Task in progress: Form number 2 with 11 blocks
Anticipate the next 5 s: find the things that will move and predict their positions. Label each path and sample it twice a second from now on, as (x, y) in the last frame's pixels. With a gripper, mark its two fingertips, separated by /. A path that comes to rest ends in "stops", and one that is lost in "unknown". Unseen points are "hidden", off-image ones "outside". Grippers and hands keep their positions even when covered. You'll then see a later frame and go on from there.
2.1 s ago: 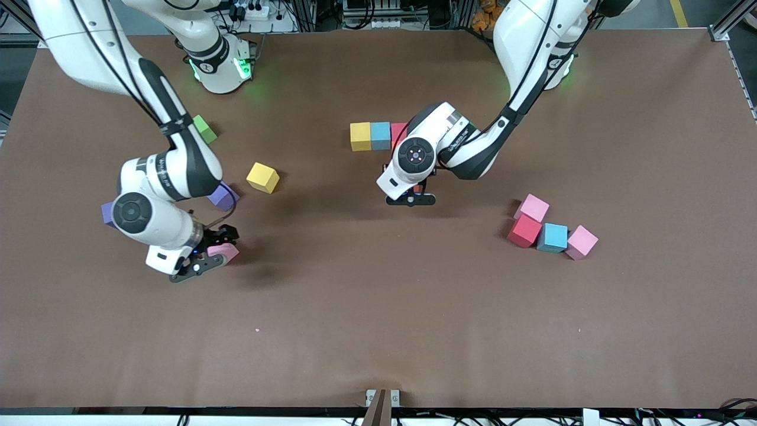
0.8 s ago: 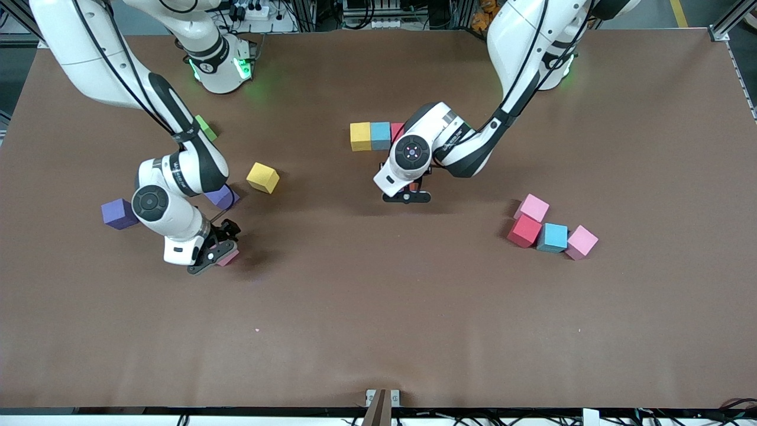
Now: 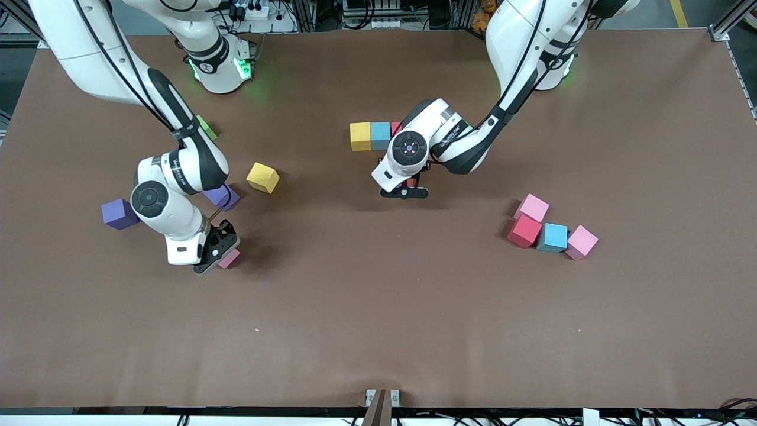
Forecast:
pink block: (224, 251) (247, 246) hidden (345, 201) (373, 182) (378, 176) (379, 174) stops
robot's left gripper: (393, 168)/(411, 168) (387, 177)/(418, 177) (416, 180)/(450, 178) (486, 189)/(521, 194) (524, 192)/(557, 201) (530, 191)/(561, 203) (524, 191)/(553, 204) (521, 193)/(550, 206) (518, 196)/(547, 210) (522, 200)/(544, 211) (524, 207)/(541, 217)
robot's right gripper: (214, 259)/(229, 246) (243, 254)/(254, 237) (289, 234)/(294, 216) (341, 212)/(342, 194) (371, 193)/(371, 176) (378, 186)/(379, 168) (377, 183)/(378, 166) (378, 182)/(380, 165) (379, 183)/(380, 164) (377, 189)/(380, 162) (364, 183)/(369, 154)

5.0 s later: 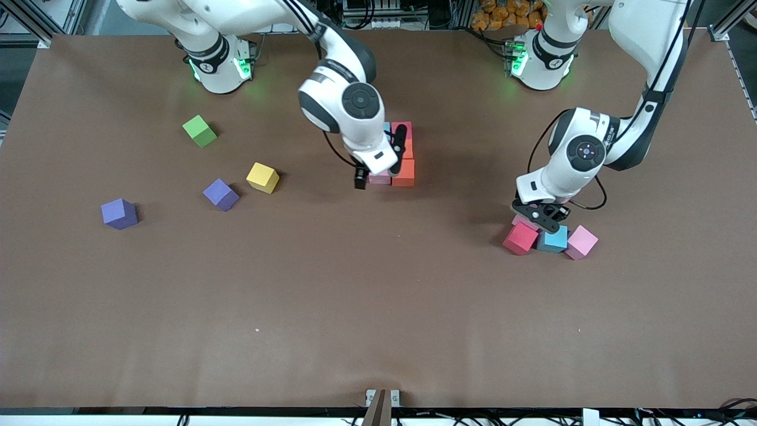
pink block: (529, 217) (488, 211) (445, 196) (403, 182) (373, 173) (362, 173) (352, 174) (349, 172) (353, 169) stops
red block: (520, 238) (503, 243) stops
purple block: (221, 195) (221, 195) (221, 195) (221, 195) (221, 195) (221, 195) (221, 195) (221, 195) (221, 195) (218, 197) (205, 206)
robot's left gripper: (523, 207)/(541, 218) (484, 199)/(502, 210) (434, 180)/(452, 190) (389, 164)/(406, 177) (367, 156)/(380, 171) (358, 164)/(367, 180) (349, 160)/(355, 177) (354, 163)/(355, 180) (359, 158)/(358, 176) (361, 161)/(360, 178) (363, 164)/(362, 181)
robot's right gripper: (361, 183)/(366, 153) (283, 211)/(301, 180) (208, 228)/(233, 205) (214, 207)/(238, 186) (215, 200)/(238, 180) (207, 202)/(230, 182) (207, 204)/(230, 183) (209, 205)/(231, 183) (212, 205)/(233, 184) (217, 204)/(233, 188) (203, 212)/(218, 200)

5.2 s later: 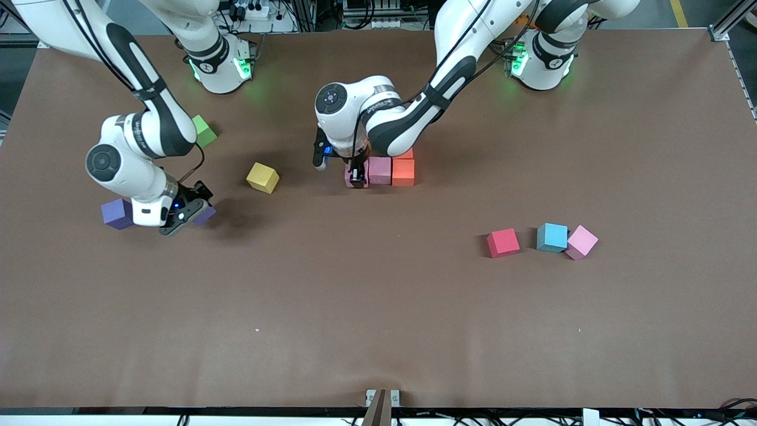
purple block: (199, 211) (191, 214) (192, 213) (193, 213) (193, 213) (193, 213) (193, 213) (194, 214) (207, 214) (236, 211) (284, 202)
robot's left gripper: (364, 164)/(363, 182) (363, 166)/(362, 183) (364, 166)/(364, 184) (365, 166)/(365, 183) (364, 166)/(365, 183) (364, 166)/(365, 183) (367, 159)/(368, 184) (364, 157)/(365, 184) (361, 149)/(363, 176) (396, 163)/(411, 192) (451, 204)/(482, 224)
robot's right gripper: (192, 218)/(208, 205) (184, 222)/(200, 209) (187, 221)/(203, 209) (187, 221)/(203, 208) (187, 221)/(202, 208) (187, 219)/(203, 207) (186, 220)/(202, 208) (186, 218)/(202, 207) (196, 217)/(214, 207) (225, 212)/(244, 205) (279, 202)/(299, 197)

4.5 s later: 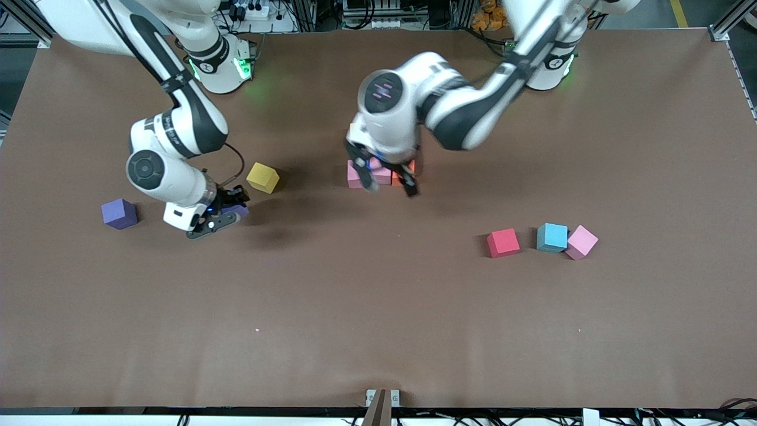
red block: (503, 243) (503, 243) (503, 243) (503, 243) (503, 243) (503, 243) (503, 243) (502, 243) (498, 249) (480, 250) (448, 242)
purple block: (233, 212) (283, 202) (308, 204) (332, 205) (357, 206) (357, 205) (357, 203) (357, 202) (358, 197) stops
robot's left gripper: (393, 160)/(407, 190) (450, 203)/(481, 225) (474, 223)/(512, 223) (494, 228)/(530, 220) (487, 230)/(519, 218) (490, 238)/(520, 225) (494, 246)/(523, 234) (489, 247)/(514, 236) (490, 248)/(507, 241) (476, 254)/(493, 248) (437, 239)/(455, 234)
robot's right gripper: (224, 213)/(242, 205) (276, 202)/(295, 197) (322, 198)/(342, 196) (340, 206)/(359, 206) (349, 206)/(367, 206) (349, 206)/(368, 206) (348, 206)/(367, 206) (347, 202)/(365, 202) (349, 200)/(368, 199) stops

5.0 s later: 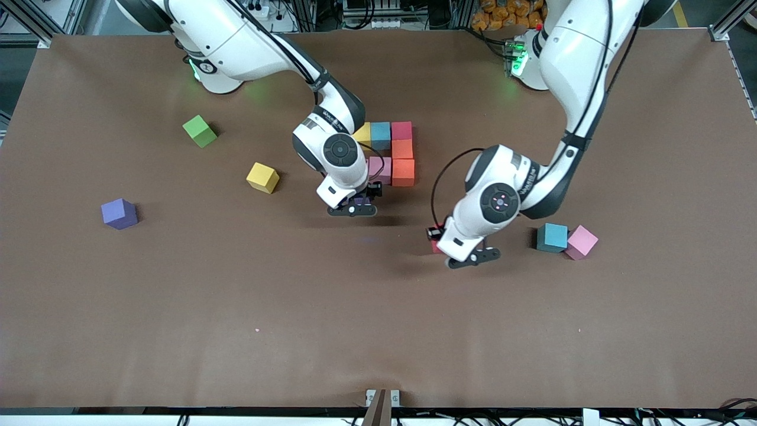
red block: (445, 241) (422, 229) hidden (387, 220) (382, 221) (374, 220) (367, 219) stops
robot's left gripper: (434, 237)/(452, 233) (410, 221)/(428, 219) (394, 220)/(412, 219) (377, 216)/(396, 214) (366, 217)/(384, 215) (358, 219)/(377, 217) (356, 217)/(374, 216) (349, 216)/(367, 215) stops
robot's right gripper: (347, 198)/(371, 197) (324, 197)/(356, 199) (260, 206)/(293, 211) (236, 189)/(266, 196) (245, 173)/(273, 181) (251, 169)/(278, 179) (253, 170)/(279, 180) (259, 172)/(276, 179) (259, 177)/(275, 183) (255, 182)/(270, 189) (255, 182)/(270, 190)

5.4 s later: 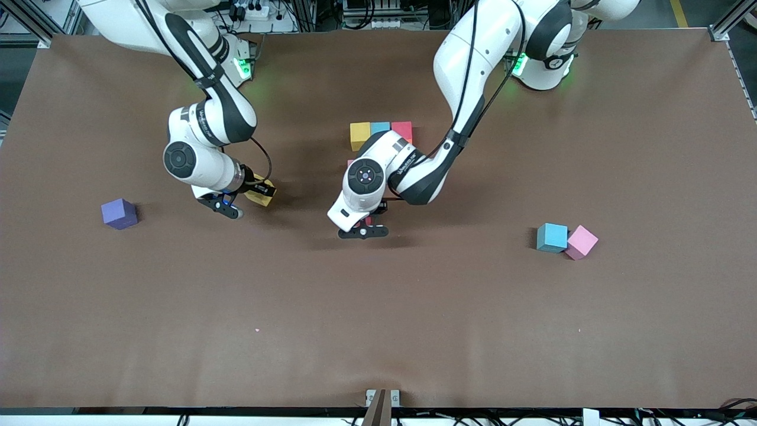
yellow block: (260, 191) (260, 191) (264, 193) (290, 195) (324, 195) (358, 196) (376, 202) (379, 205) (382, 209) stops
robot's left gripper: (349, 214)/(367, 213) (340, 214)/(371, 213) (359, 218)/(396, 214) (461, 230)/(498, 224) (537, 219)/(574, 216) (568, 208)/(605, 216) (578, 206)/(610, 223) (580, 212)/(611, 229) (574, 220)/(604, 235) (574, 224)/(604, 239) (574, 228)/(604, 244)
robot's right gripper: (255, 183)/(270, 190) (255, 183)/(270, 190) (256, 185)/(272, 193) (281, 183)/(296, 193) (318, 182)/(331, 195) (359, 185)/(368, 202) (379, 193)/(385, 211) (390, 196)/(394, 215) (388, 201)/(391, 218) stops

